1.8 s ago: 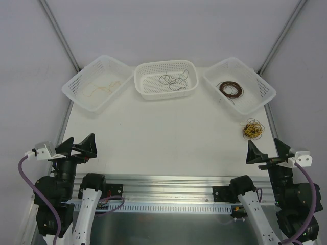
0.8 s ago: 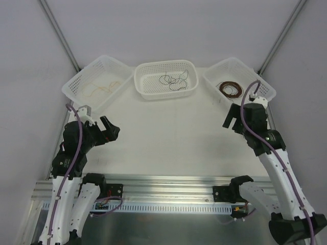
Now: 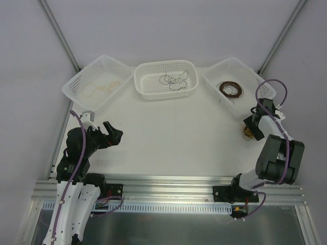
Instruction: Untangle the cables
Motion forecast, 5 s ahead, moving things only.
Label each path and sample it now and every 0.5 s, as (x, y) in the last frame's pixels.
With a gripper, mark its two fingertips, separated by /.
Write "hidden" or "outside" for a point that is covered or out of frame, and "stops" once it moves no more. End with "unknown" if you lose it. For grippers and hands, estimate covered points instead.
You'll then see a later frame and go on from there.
tangled cable bundle: (252, 131) (229, 125) (210, 128) (191, 132) (172, 136) (172, 136) (172, 137) (172, 133) (166, 127) (144, 121) (126, 122)
thin yellow cable: (252, 131) (229, 125) (210, 128) (191, 132) (172, 137) (172, 137) (173, 137) (175, 133) (181, 126) (189, 121) (236, 111)
thin yellow cable: (252, 131) (229, 125) (210, 128) (191, 132) (172, 136) (172, 136) (172, 137) (172, 134) (166, 127) (145, 121) (127, 122)
robot's left gripper: (106, 134)/(122, 131) (107, 135)/(123, 132) (113, 136)/(128, 134) (131, 142)/(144, 141) (148, 142)/(163, 142) (155, 139)/(170, 138) (158, 139)/(173, 139) (158, 136)/(172, 133) (147, 133)/(162, 128) (126, 132)/(140, 125) (108, 136)/(121, 126)
robot's right gripper: (249, 127)/(256, 137) (241, 132)/(241, 132) (186, 132)/(186, 132) (173, 137)/(179, 135) (179, 140)/(182, 139) (178, 141)/(180, 141) (177, 140)/(177, 140) (182, 137)/(182, 137) (205, 122)/(205, 122) (222, 120)/(222, 120) (256, 109)/(256, 109)

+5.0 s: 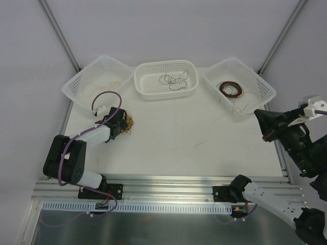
tangled cable bundle: (126, 122) (128, 124) (135, 131) (139, 136) stops
thin yellow cable: (237, 111) (214, 120) (199, 125) (190, 128) (190, 128) (190, 128) (190, 128) (191, 127) (198, 128) (192, 131) (186, 137)
thin yellow cable: (127, 122) (129, 124) (136, 131) (139, 136) stops
robot's left gripper: (108, 136)/(121, 126) (116, 137)/(131, 129) (131, 148)/(148, 144) (137, 151)/(152, 149) (145, 140)/(160, 140) (143, 143)/(158, 142) (141, 147)/(157, 146) (140, 148)/(155, 147) (140, 149)/(156, 148) (148, 138)/(163, 138) (159, 130)/(174, 127)
robot's right gripper: (256, 109)/(256, 109) (216, 119)/(216, 119) (200, 131)/(200, 131) (192, 136)/(206, 135) (191, 133)/(206, 132) (190, 137)/(203, 139) (194, 140)/(207, 142) (194, 140)/(206, 138) (197, 139)/(197, 139) (185, 135)/(185, 135) (180, 136)/(180, 136)

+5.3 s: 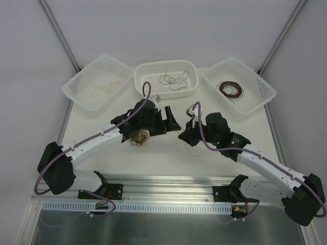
tangled cable bundle: (138, 136) (138, 136) (138, 136) (138, 136) (138, 136) (138, 136) (138, 136) (138, 136) (138, 136) (138, 136) (146, 134)
thin yellow cable: (187, 141) (185, 140) (184, 141) (184, 138) (171, 109) (135, 75) (107, 74) (102, 88) stops
thin yellow cable: (139, 136) (139, 136) (139, 136) (139, 136) (139, 136) (139, 136) (139, 136) (139, 136) (139, 136) (140, 136) (148, 134)
robot's left gripper: (166, 132)/(181, 128) (167, 131)/(180, 125) (172, 136)/(185, 130) (179, 132)/(179, 131) (177, 106)/(178, 107) (132, 59)/(133, 60) (92, 50)/(93, 50) (82, 73)/(100, 70) (100, 91)/(117, 85) (128, 137)/(143, 133) (142, 141)/(155, 139)
robot's right gripper: (179, 136)/(179, 136) (177, 138)/(177, 138) (176, 140)/(176, 140) (175, 140)/(177, 138) (184, 147)/(196, 133) (193, 148)/(206, 135) (193, 149)/(206, 136) (192, 150)/(205, 138) (184, 149)/(198, 139) (173, 146)/(185, 139) (164, 145)/(172, 139)

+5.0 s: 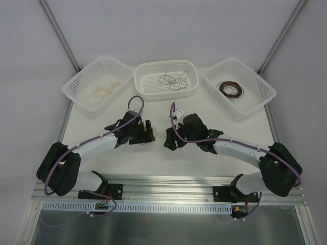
tangled cable bundle: (146, 134) (145, 133) (145, 134) (149, 133) (153, 134) (156, 136) stops
thin yellow cable: (148, 134) (147, 132) (146, 133) (150, 132) (155, 133) (158, 136) (158, 136) (159, 136) (160, 135) (160, 136) (168, 128)
robot's left gripper: (142, 141)/(155, 139) (137, 141)/(150, 137) (130, 133)/(141, 127) (132, 135)/(144, 129) (140, 137)/(153, 131) (140, 139)/(153, 134) (141, 140)/(154, 135) (141, 140)/(154, 135) (145, 140)/(158, 135) (149, 136)/(163, 131) (147, 135)/(161, 130)
robot's right gripper: (164, 145)/(172, 139) (157, 133)/(164, 127) (151, 127)/(155, 124) (157, 129)/(157, 129) (161, 130)/(161, 130) (165, 139)/(167, 138) (163, 138)/(167, 135) (164, 135)/(164, 135) (164, 128)/(164, 128) (165, 131)/(165, 131) (183, 120)/(183, 120)

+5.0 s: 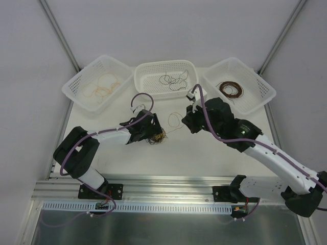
tangled cable bundle: (156, 135) (144, 131) (135, 128) (130, 127) (135, 127) (143, 128) stops
thin yellow cable: (168, 128) (187, 120) (216, 120) (246, 126) (222, 128) (179, 128) (173, 131) (170, 136) (171, 130) (170, 105) (134, 60)
robot's left gripper: (147, 135)/(161, 130) (135, 131)/(149, 125) (121, 128)/(135, 120) (118, 128)/(132, 120) (126, 129)/(142, 123) (140, 133)/(157, 133) (157, 131)/(169, 140) (164, 130)/(173, 138) (171, 126)/(171, 126) (164, 83)/(164, 83) (124, 28)/(125, 28)
robot's right gripper: (183, 119)/(183, 119) (219, 111)/(219, 111) (242, 111)/(242, 111) (275, 114)/(275, 114) (231, 118)/(231, 118) (192, 123)/(192, 123) (180, 126)/(180, 126) (176, 132)/(176, 132) (180, 134)/(183, 131) (197, 135)/(214, 125) (203, 137)/(220, 128)

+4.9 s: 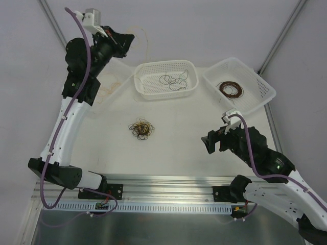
tangled cable bundle: (142, 129) (142, 129) (142, 129) (142, 129) (142, 129) (142, 129) (143, 130) (153, 135) (163, 140) (167, 143) (168, 145)
thin yellow cable: (140, 61) (98, 55) (95, 80) (97, 90) (97, 91) stops
robot's left gripper: (133, 34)/(133, 34) (80, 15)/(80, 15) (90, 59)/(91, 58) (87, 77)/(101, 68) (119, 107)/(133, 100) (131, 125)/(140, 121) (132, 130)/(136, 128) (138, 130)/(138, 130) (162, 133)/(163, 133) (167, 137)/(167, 137) (153, 150)/(154, 150)
robot's right gripper: (203, 137)/(220, 128) (202, 138)/(219, 128) (197, 139)/(214, 129) (194, 143)/(209, 132) (187, 145)/(202, 136) (183, 148)/(197, 139) (181, 151)/(194, 141) (178, 151)/(192, 141) (173, 143)/(187, 135) (169, 141)/(181, 139) (175, 142)/(178, 141)

